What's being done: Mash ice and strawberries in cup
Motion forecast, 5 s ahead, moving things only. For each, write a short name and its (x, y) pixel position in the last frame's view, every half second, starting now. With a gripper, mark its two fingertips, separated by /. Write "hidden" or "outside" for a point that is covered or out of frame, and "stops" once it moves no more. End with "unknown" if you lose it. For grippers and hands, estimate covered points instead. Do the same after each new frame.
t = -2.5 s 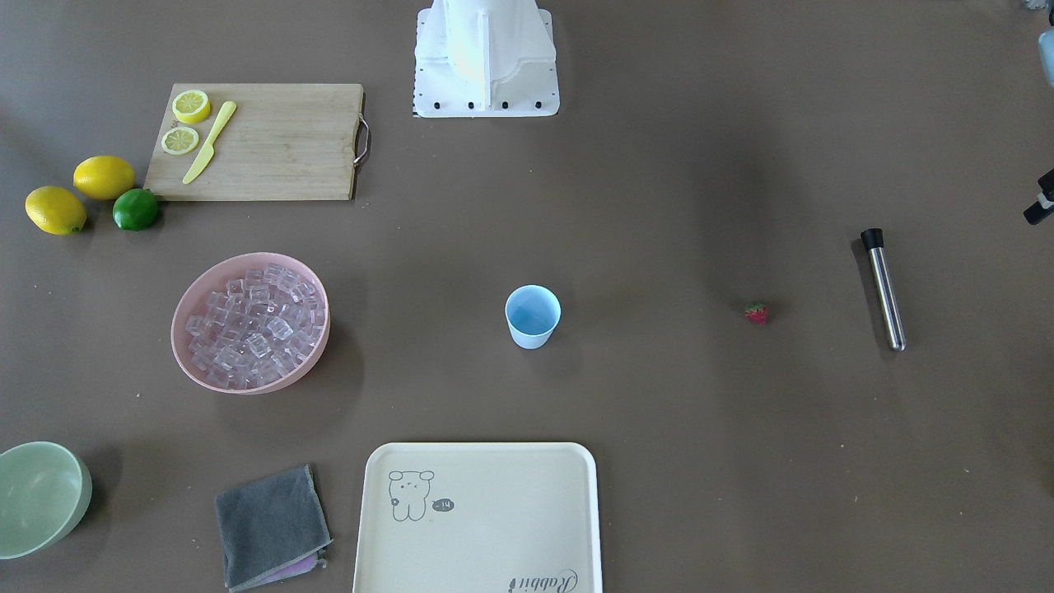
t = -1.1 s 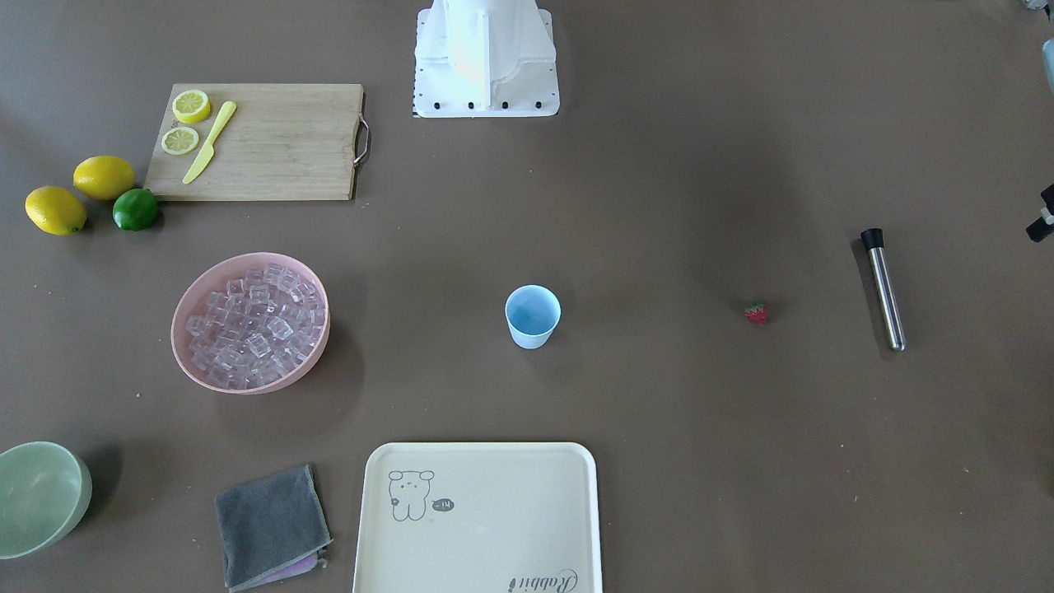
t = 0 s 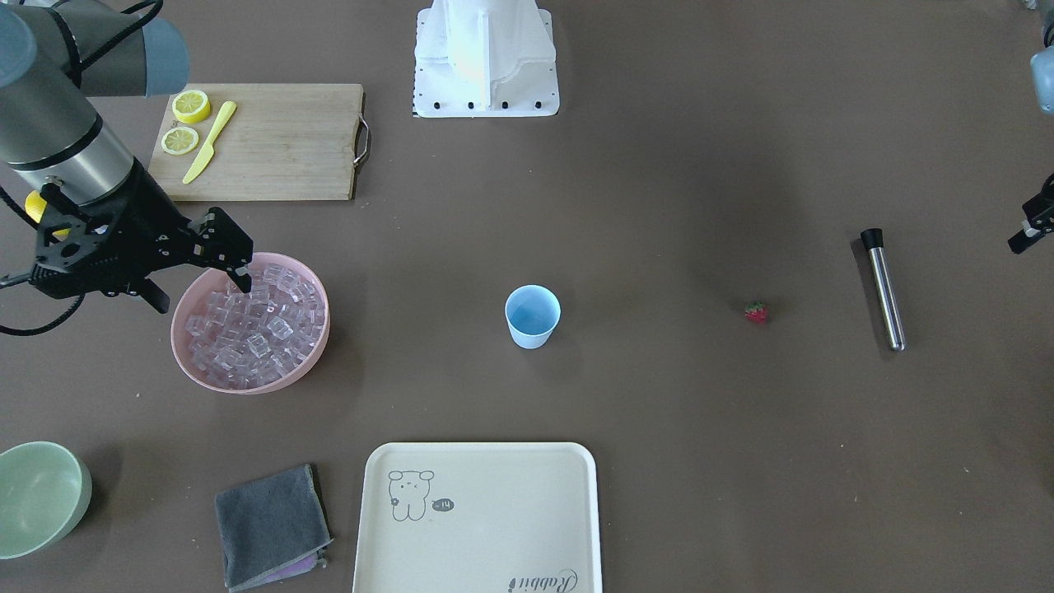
robot's right gripper: (248, 289)/(172, 308) (287, 305)/(214, 321) (293, 316)/(227, 330) (293, 327)/(235, 340) (302, 328)/(252, 339) (298, 324)/(249, 334) (300, 323)/(251, 333) (301, 324)/(254, 333) (300, 326)/(259, 334) (291, 330)/(269, 334) (284, 333)/(261, 338)

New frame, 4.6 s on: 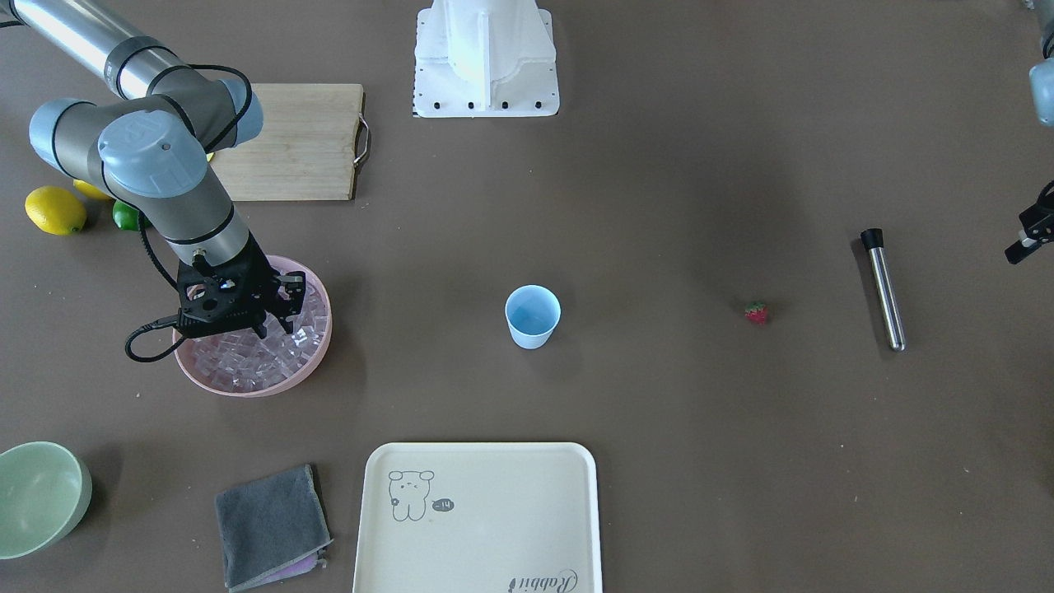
clear ice cube: (275, 328) (278, 328) (288, 326) (405, 293) (471, 289) (532, 287) (536, 293) (540, 299) (537, 306) (533, 314) (535, 319)
robot's right gripper: (290, 330)/(268, 334) (283, 334)/(260, 339) (314, 326)/(289, 330) (420, 297)/(394, 300) (511, 291)/(486, 294) (546, 294)/(523, 295) (555, 320)/(532, 321) (558, 309)/(536, 310) (548, 315)/(526, 317) (546, 318)/(522, 320) (558, 318)/(503, 323)

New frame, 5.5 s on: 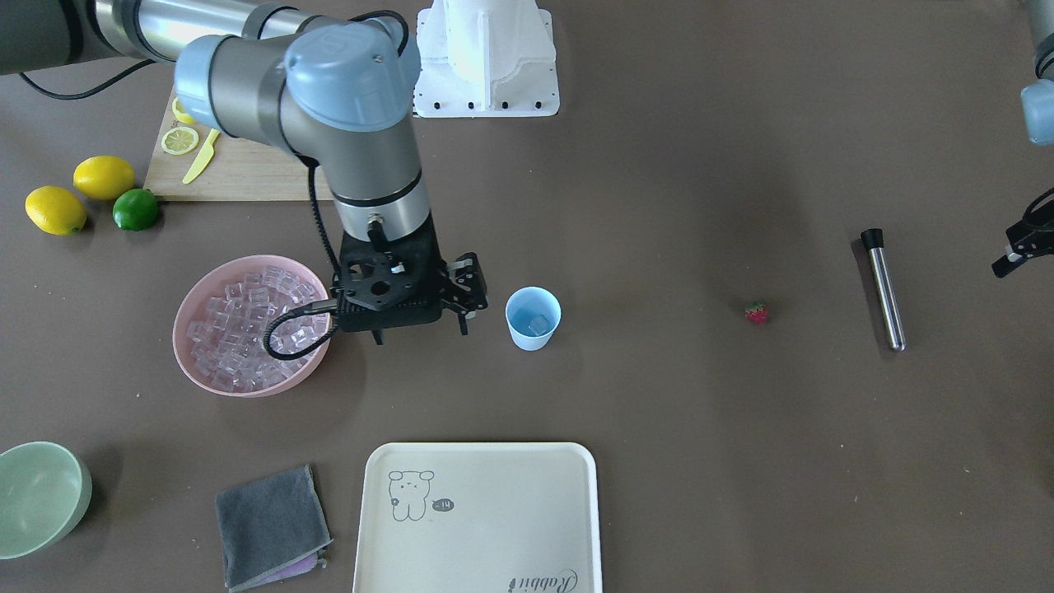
clear ice cube: (270, 343) (270, 343) (270, 343) (270, 343) (270, 342) (271, 342) (272, 341) (272, 339) (272, 337) (295, 330) (363, 322)
robot's left gripper: outside/(999, 273) (1046, 299)/(985, 276) (1040, 299)/(978, 276) stops
robot's right gripper: (469, 329)/(393, 338) (278, 334)/(199, 359) (277, 326)/(208, 358) (292, 324)/(228, 356) (299, 322)/(245, 350) (285, 331)/(252, 347) (293, 335)/(261, 351) (289, 339)/(264, 351) (285, 341)/(270, 348) (305, 334)/(289, 341) (374, 316)/(356, 322)

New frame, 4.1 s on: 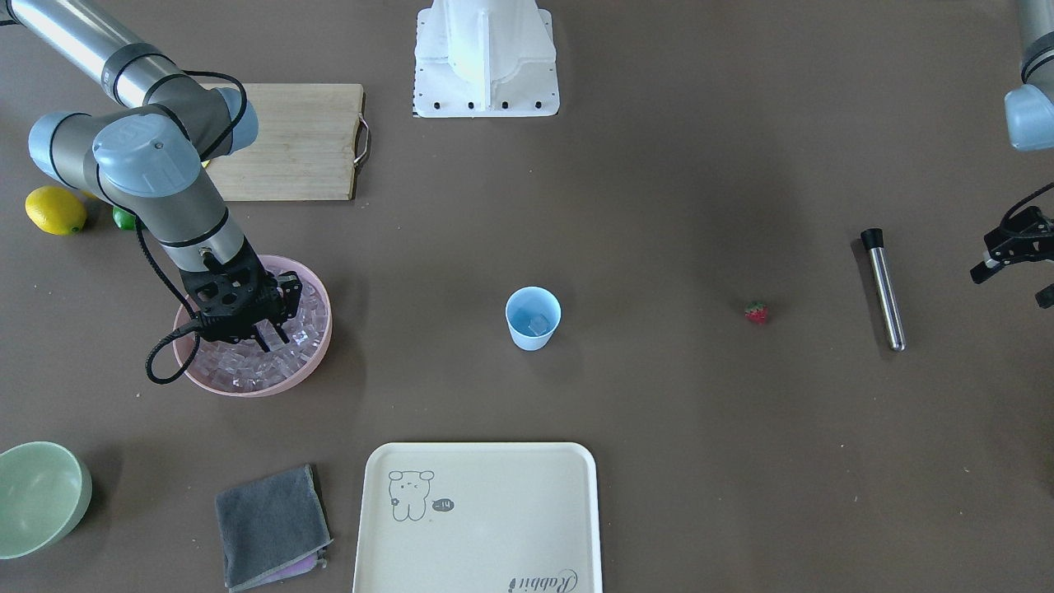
clear ice cube: (272, 336) (305, 327) (390, 320) (482, 314) (539, 310) (543, 311) (544, 313) (540, 317) stops
robot's right gripper: (288, 340)/(273, 347) (318, 329)/(302, 336) (407, 311)/(390, 317) (507, 308)/(490, 313) (556, 319)/(540, 323) (555, 319)/(540, 323) (548, 318)/(533, 322) (542, 320)/(527, 324) (547, 324)/(520, 330) (552, 325)/(494, 337) (438, 330)/(376, 347)

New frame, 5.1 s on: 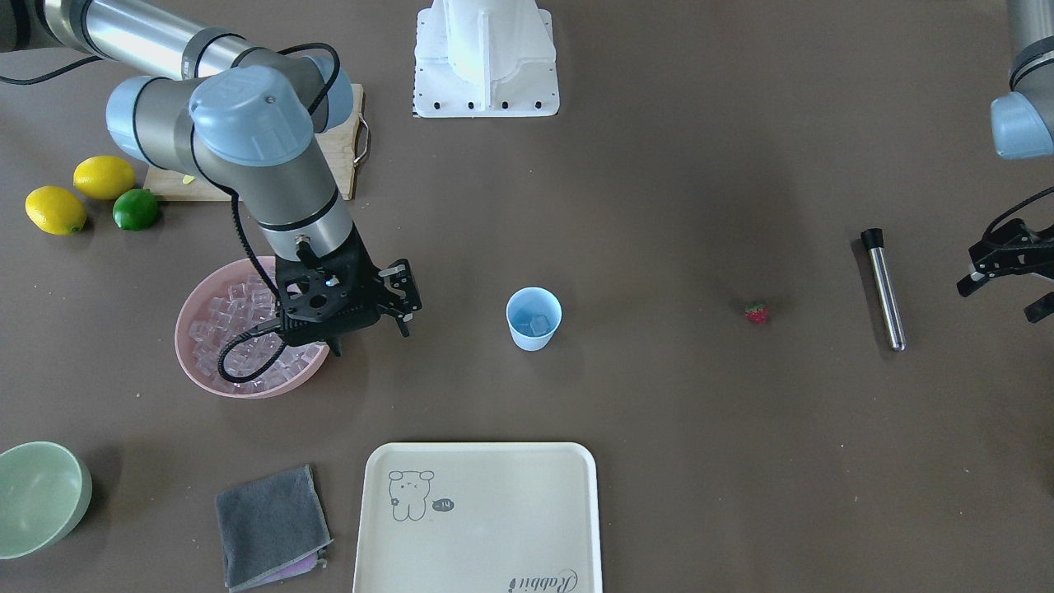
robot's left gripper: (1026, 317)/(963, 292) (1011, 316)/(948, 293) (989, 318)/(927, 295) (976, 319)/(915, 295) (977, 323)/(916, 299) (986, 332)/(922, 310) (991, 335)/(926, 314) (990, 333)/(925, 312) (989, 332)/(925, 312) (988, 332)/(923, 312) (980, 334)/(916, 313)
robot's right gripper: (408, 333)/(346, 351) (296, 336)/(237, 359) (251, 342)/(190, 361) (263, 343)/(208, 360) (294, 334)/(238, 354) (304, 321)/(253, 343) (314, 318)/(265, 347) (315, 316)/(266, 347) (313, 314)/(266, 346) (314, 316)/(269, 348) (310, 322)/(273, 349)

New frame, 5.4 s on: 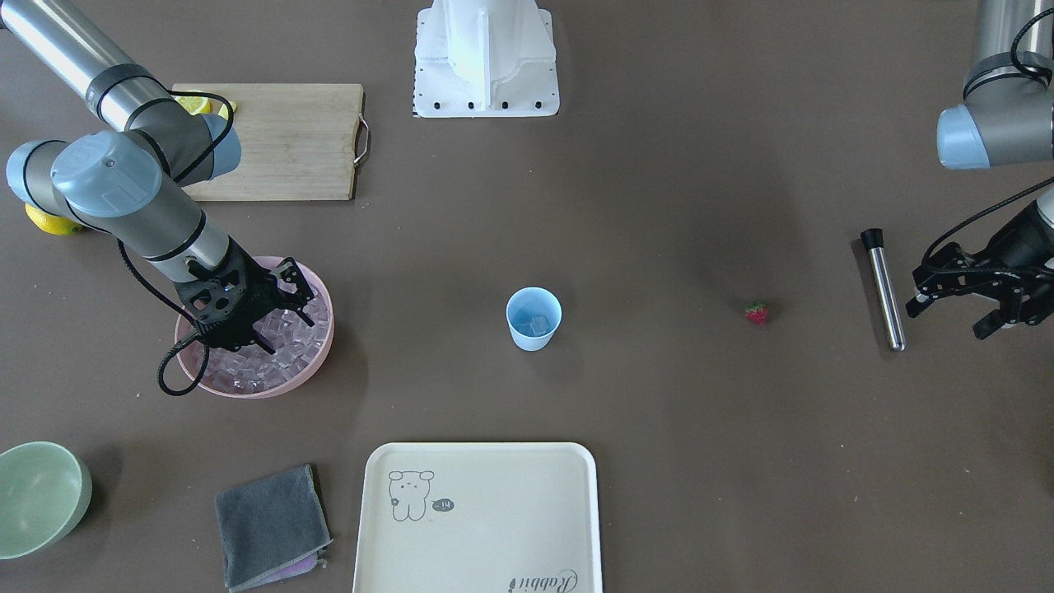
clear ice cube: (300, 333) (295, 333) (291, 334) (287, 336) (317, 331) (396, 315) (468, 300) (514, 294) (536, 295) (538, 300) (540, 303)
robot's left gripper: (973, 334)/(910, 314) (969, 335)/(905, 314) (968, 335)/(905, 314) (967, 334)/(904, 314) (965, 334)/(902, 313) (953, 336)/(891, 315) (940, 340)/(879, 320) (916, 337)/(857, 316) (907, 335)/(849, 313) (896, 332)/(839, 310) (890, 330)/(834, 309)
robot's right gripper: (312, 324)/(276, 350) (311, 328)/(280, 349) (306, 333)/(289, 345) (305, 333)/(290, 344) (302, 336)/(285, 347) (373, 315)/(353, 324) (492, 301)/(471, 307) (543, 294)/(523, 298) (548, 297)/(529, 301) (550, 305)/(532, 308) (548, 310)/(530, 313)

